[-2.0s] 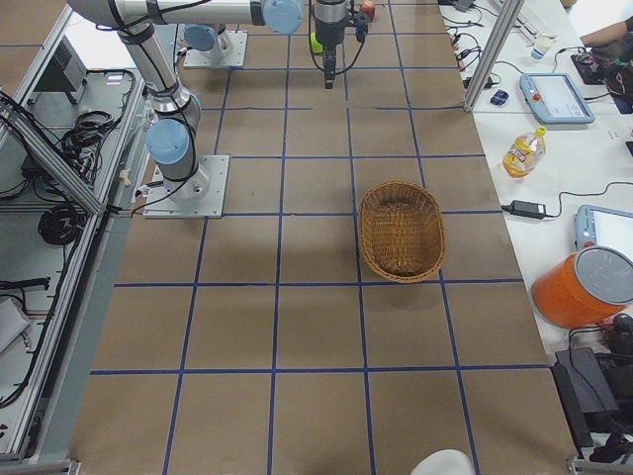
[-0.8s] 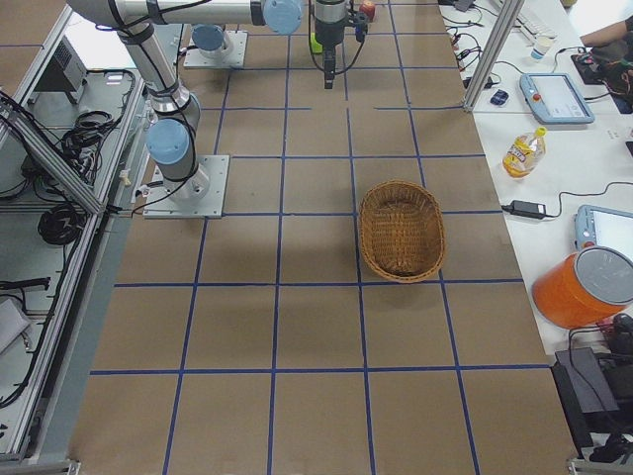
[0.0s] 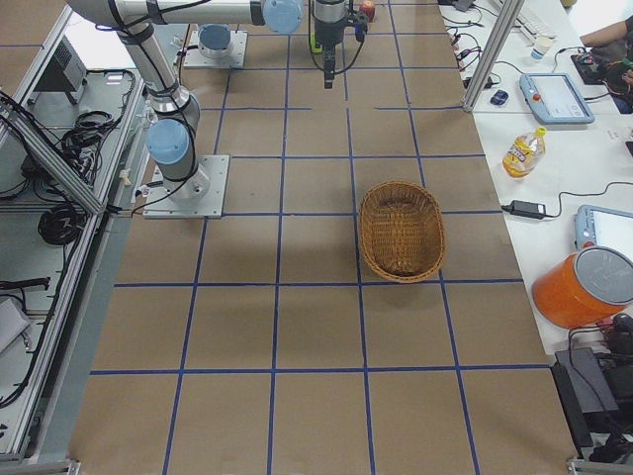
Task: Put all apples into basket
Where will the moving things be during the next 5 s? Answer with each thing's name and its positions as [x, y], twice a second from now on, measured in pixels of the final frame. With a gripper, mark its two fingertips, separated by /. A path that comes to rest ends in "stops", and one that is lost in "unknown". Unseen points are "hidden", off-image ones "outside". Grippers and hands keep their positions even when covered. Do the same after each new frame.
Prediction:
green apple: [316, 43] [326, 44] [335, 49] [346, 79] [347, 92] [348, 95] stops
robot's left gripper: [319, 36]/[318, 47] [321, 38]/[321, 48] [336, 45]/[340, 55] [345, 74]/[352, 85] [345, 89]/[352, 100] [352, 77]/[361, 89] [353, 39]/[357, 51] outside/[350, 13] outside outside/[374, 5] [372, 3]/[370, 13]
robot's right gripper: [328, 69]/[329, 88] [328, 70]/[329, 88] [328, 70]/[329, 88] [327, 70]/[328, 89] [328, 71]/[329, 90] [336, 84]/[337, 103] [349, 90]/[349, 108] [358, 80]/[355, 97] [360, 78]/[356, 94] [359, 85]/[354, 100] [356, 86]/[352, 102]

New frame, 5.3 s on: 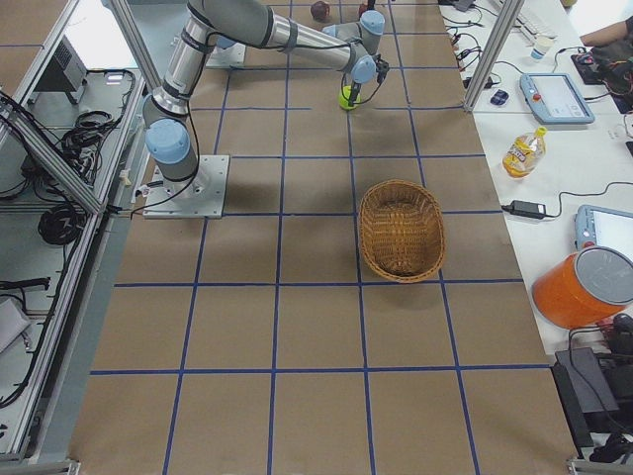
green apple: [348, 98] [354, 99] [360, 99] [368, 117] [381, 175] [392, 223] [397, 245] [398, 249] stops
red apple: [366, 11] hidden hidden hidden [357, 71] [350, 86] [347, 99] hidden hidden hidden [348, 102]
robot's left gripper: [370, 8]/[368, 18] [368, 10]/[366, 18] [365, 6]/[364, 14] [367, 20]/[369, 30] [363, 56]/[368, 67] [348, 84]/[352, 96] [348, 95]/[354, 107] [351, 68]/[358, 80] [343, 16]/[344, 28] outside/[328, 2] outside
robot's right gripper: [355, 90]/[350, 105] [353, 92]/[350, 105] [358, 85]/[355, 99] [375, 107]/[373, 123] [385, 164]/[388, 183] [395, 222]/[402, 242] [398, 237]/[406, 257] [398, 237]/[406, 260] [394, 221]/[403, 245] [384, 144]/[389, 167] [371, 96]/[370, 114]

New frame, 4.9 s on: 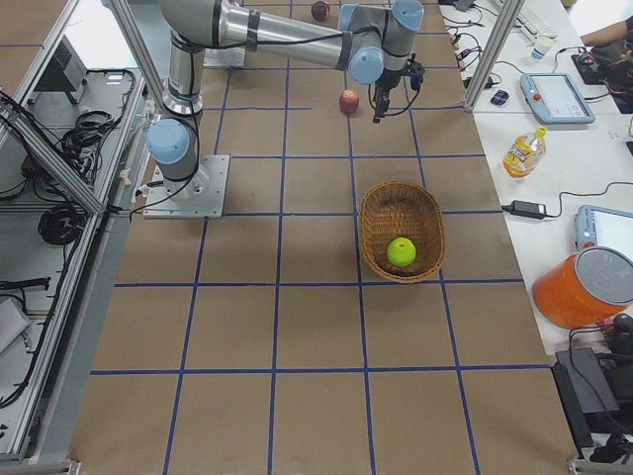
red apple: [348, 102] [348, 102] [348, 102] [348, 102] [350, 100] [353, 98] [368, 99] [377, 136] [386, 175] [394, 214] [397, 223]
dark purple apple: [319, 11] [319, 11] [319, 11] [320, 11] [333, 9] [345, 7] hidden hidden hidden [348, 99] [348, 99]
robot's left gripper: outside [328, 1]/[320, 9] [327, 10]/[318, 18] [327, 11]/[322, 18] [337, 13]/[335, 21] [342, 33]/[344, 42] [349, 54]/[353, 64] [354, 83]/[356, 93] [351, 95]/[352, 105] [352, 89]/[355, 101] [348, 53]/[351, 65]
robot's right gripper: [375, 103]/[375, 122] [364, 86]/[361, 102] [352, 86]/[349, 102] [349, 89]/[345, 104] [349, 93]/[345, 108] [352, 92]/[349, 105] [369, 93]/[364, 107] [381, 143]/[379, 160] [390, 191]/[391, 209] [395, 211]/[397, 229] [392, 215]/[394, 234]

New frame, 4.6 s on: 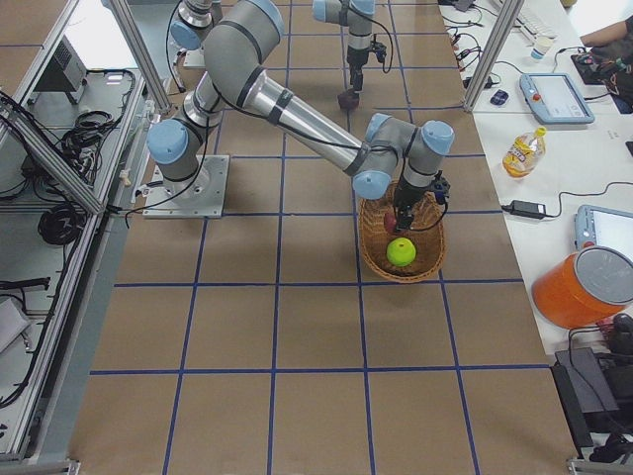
dark purple apple: [348, 99] [348, 99] [348, 99] [348, 99] [348, 99] [348, 99] [348, 99] [348, 99] [350, 102] [363, 124] [376, 147]
robot's left gripper: [353, 84]/[356, 97] [344, 44]/[346, 56] outside/[328, 10] outside stops
robot's right gripper: [394, 213]/[396, 231] [392, 214]/[394, 235] [389, 185]/[391, 208] [384, 115]/[382, 135] [365, 81]/[364, 98] [358, 80]/[357, 96] [352, 85]/[351, 101] [351, 88]/[350, 104] [349, 93]/[348, 107] [360, 86]/[358, 100] [377, 117]/[375, 132]

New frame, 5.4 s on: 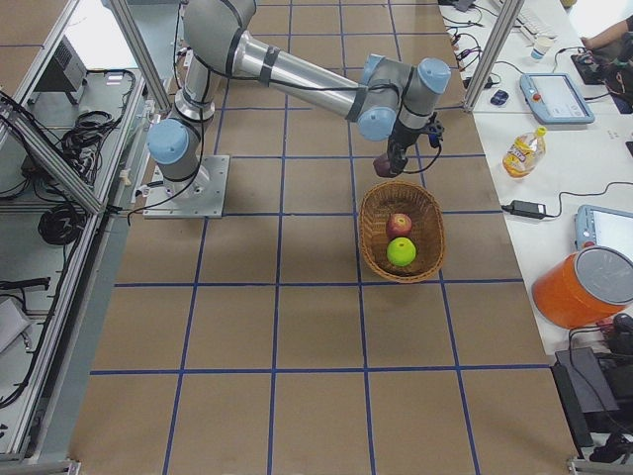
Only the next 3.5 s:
dark purple apple: [387, 165] [392, 191] [392, 201] [391, 203] stops
robot's right gripper: [388, 159]/[389, 177] [394, 188]/[398, 206] [393, 193]/[396, 212] [389, 195]/[393, 213] [388, 185]/[392, 207] [383, 146]/[387, 169] [368, 98]/[370, 117] [337, 79]/[337, 98]

